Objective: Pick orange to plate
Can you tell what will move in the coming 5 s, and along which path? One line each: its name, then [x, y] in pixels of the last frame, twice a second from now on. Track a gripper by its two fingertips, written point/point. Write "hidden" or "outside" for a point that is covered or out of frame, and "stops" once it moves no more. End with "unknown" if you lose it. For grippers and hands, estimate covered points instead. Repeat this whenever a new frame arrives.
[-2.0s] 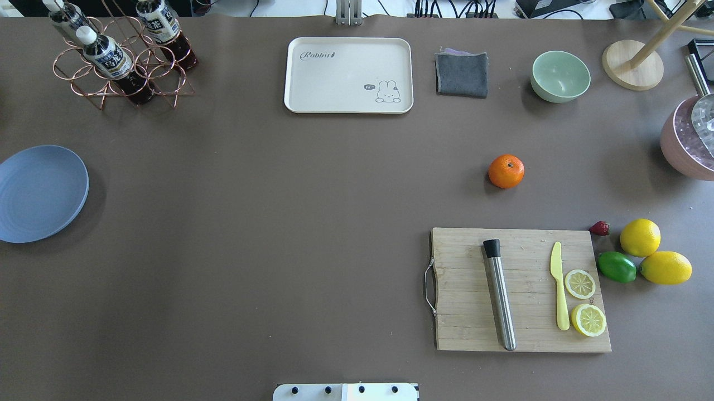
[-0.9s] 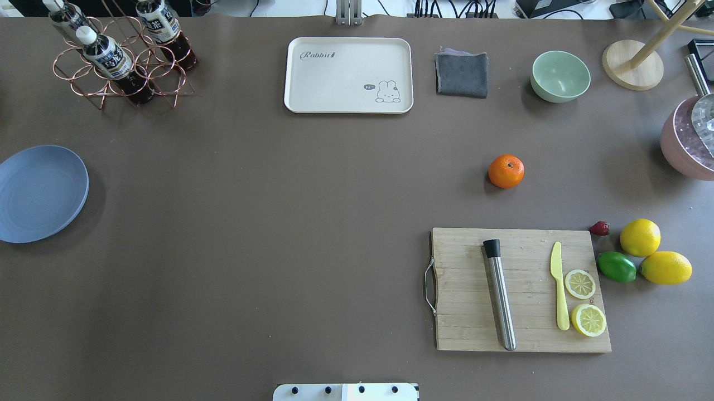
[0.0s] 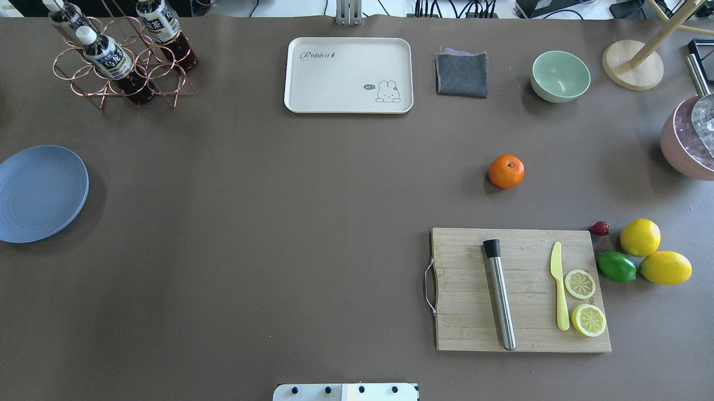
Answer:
blue plate: [32, 194] [32, 194] [32, 194] [32, 194] [32, 194] [32, 194] [32, 194] [34, 190] [75, 176] [187, 169] [297, 203]
robot's left gripper: outside outside outside outside outside outside outside outside [18, 160]/[20, 160] [129, 162]/[131, 162] [242, 207]/[244, 207]
robot's right gripper: outside outside outside outside outside outside outside outside outside outside [635, 152]/[674, 150]

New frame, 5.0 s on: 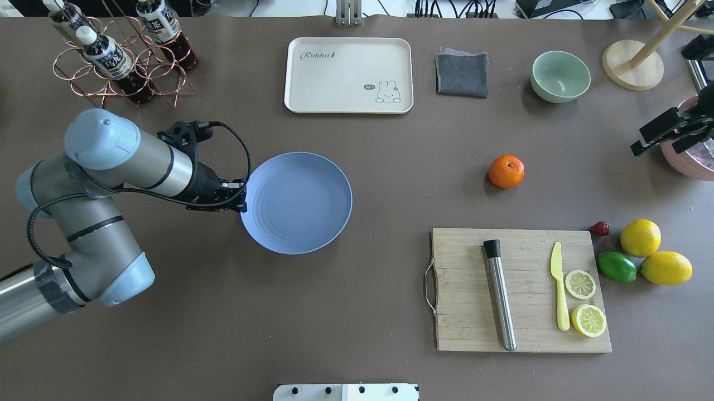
blue plate: [297, 203] [333, 232] [344, 241] stops
orange: [507, 172] [507, 172] [507, 172] [506, 172] [506, 172] [487, 169] [436, 191] [369, 232] [348, 248] stops
robot's left gripper: [242, 207]/[244, 207] [281, 236]/[282, 236] [291, 243]/[292, 242] [291, 244]/[293, 244] [289, 244]/[295, 243] [276, 242]/[304, 238] [226, 216]/[259, 210] [195, 204]/[231, 201] [189, 205]/[226, 202] [189, 205]/[226, 202] [179, 201]/[216, 197]
robot's right gripper: [635, 152]/[674, 150] [559, 158]/[600, 155] [506, 167]/[545, 165] [488, 168]/[525, 165] [488, 169]/[522, 166] [478, 164]/[508, 162] [406, 181]/[438, 184] [338, 228]/[372, 231] [332, 245]/[366, 247] [330, 248]/[365, 250] [333, 233]/[377, 237]

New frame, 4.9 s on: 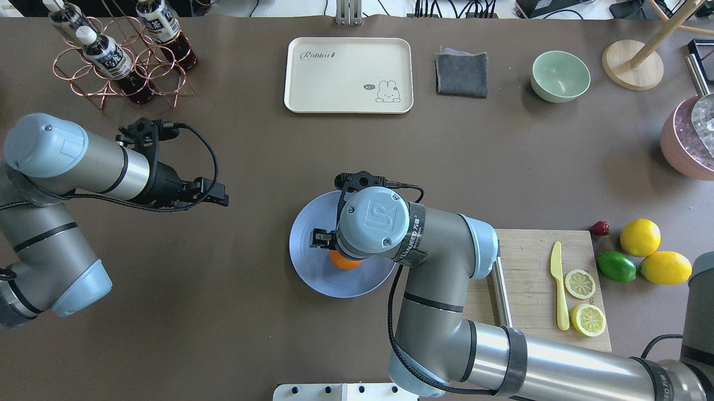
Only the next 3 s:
robot's left gripper: [188, 204]/[224, 200] [105, 181]/[142, 180] outside outside outside stops
robot's right gripper: [327, 242]/[370, 245] [409, 186]/[454, 190] [576, 152]/[618, 147] outside outside outside outside

